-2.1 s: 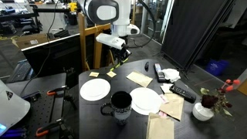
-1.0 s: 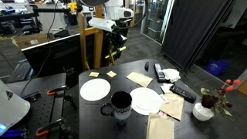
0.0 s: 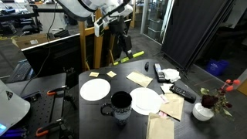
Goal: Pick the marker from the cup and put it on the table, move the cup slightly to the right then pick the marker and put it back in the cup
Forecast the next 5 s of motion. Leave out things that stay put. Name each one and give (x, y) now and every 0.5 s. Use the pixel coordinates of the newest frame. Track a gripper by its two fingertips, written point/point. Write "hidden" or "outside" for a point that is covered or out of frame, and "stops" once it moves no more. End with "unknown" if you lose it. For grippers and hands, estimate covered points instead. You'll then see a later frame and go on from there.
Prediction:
yellow highlighter marker: (129, 58) (133, 56) (134, 51) (131, 49) (129, 46) (130, 43) (125, 48) (118, 60) (115, 67) (115, 69) (121, 70)
gripper: (131, 58)/(130, 58) (135, 56)/(135, 57) (134, 52)/(135, 53) (128, 48)/(130, 48) (129, 48)/(131, 49) (130, 43)/(132, 43) (124, 51)/(127, 51) (116, 64)/(119, 63) (113, 71)/(117, 70) (113, 72)/(117, 71) (117, 78)/(121, 77)

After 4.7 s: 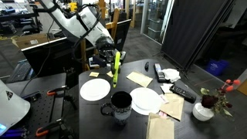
yellow highlighter marker: (116, 69) (125, 71) (129, 74) (126, 78) (124, 82) (122, 85) (121, 88) (122, 90) (122, 91) (123, 99) (124, 109)
gripper: (115, 73)/(119, 73) (123, 77)/(127, 76) (128, 79)/(131, 78) (126, 82)/(129, 81) (122, 86)/(125, 85) (120, 89)/(123, 88) (119, 91)/(123, 91) (120, 93)/(123, 93) (120, 94)/(123, 93) (114, 93)/(127, 92) (112, 90)/(132, 88)

